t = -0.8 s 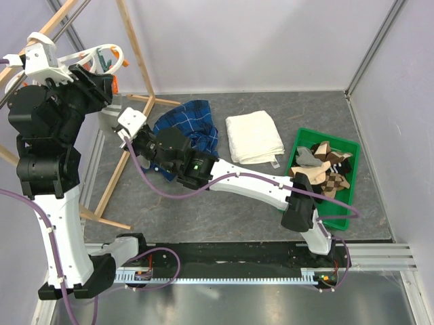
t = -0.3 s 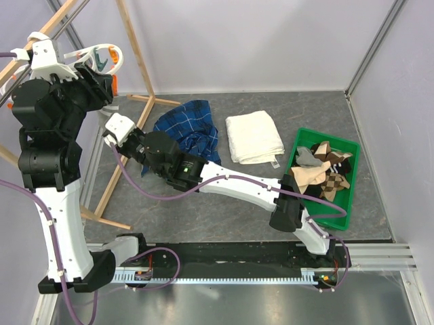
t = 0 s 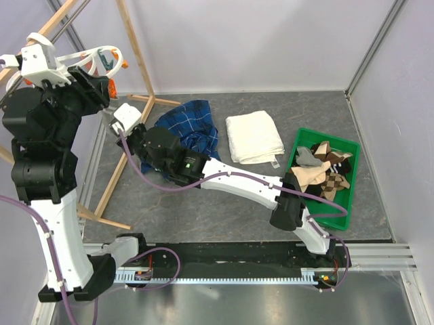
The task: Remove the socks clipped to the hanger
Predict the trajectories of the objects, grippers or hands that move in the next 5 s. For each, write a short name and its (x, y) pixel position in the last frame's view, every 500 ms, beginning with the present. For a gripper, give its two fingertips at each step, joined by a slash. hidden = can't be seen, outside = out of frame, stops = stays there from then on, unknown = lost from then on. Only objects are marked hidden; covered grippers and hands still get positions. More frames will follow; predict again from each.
grey sock with white stripes: (119, 127) (125, 122) (120, 126) (118, 124) (117, 123) (117, 126) (121, 133) (127, 138) (131, 142) stops
robot's left gripper: (86, 82)/(105, 78) (81, 111)/(101, 108) (114, 140)/(130, 138) (110, 142)/(128, 138) (111, 140)/(134, 135) (112, 142)/(134, 136) (124, 140)/(124, 140) (130, 138)/(130, 138) (131, 145)/(131, 145) stops
robot's right gripper: (113, 127)/(113, 127) (117, 114)/(117, 114) (116, 115)/(116, 115) (112, 113)/(112, 113) (111, 119)/(111, 119) (111, 121)/(111, 121) (116, 131)/(126, 122) (116, 92)/(129, 74) (101, 107)/(116, 88) (100, 100)/(110, 86) (101, 93)/(110, 82)

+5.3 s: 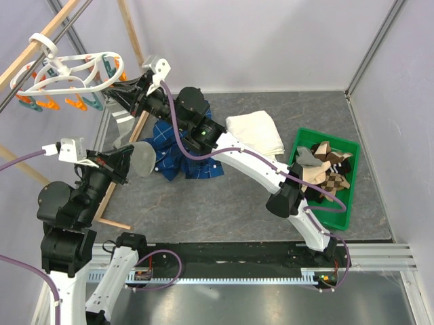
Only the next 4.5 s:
grey sock with white stripes: (133, 142) (137, 150) (144, 162) (149, 165) (172, 156) (202, 130) (237, 129) (277, 149) (317, 169) (338, 179)
robot's left gripper: (131, 144)/(131, 144) (136, 149)/(136, 149) (137, 149)/(137, 149) (139, 149)/(139, 149) (163, 157)/(163, 157) (171, 153)/(181, 164) (170, 155)/(182, 167) (168, 157)/(182, 169) (166, 157)/(180, 169) (161, 151)/(177, 163)
robot's right gripper: (106, 87)/(106, 87) (105, 88)/(108, 84) (106, 88)/(111, 83) (137, 126)/(151, 104) (174, 180)/(176, 153) (185, 148)/(185, 148) (289, 115)/(289, 115) (332, 149)/(332, 149) (326, 136)/(348, 149) (307, 120)/(332, 130)

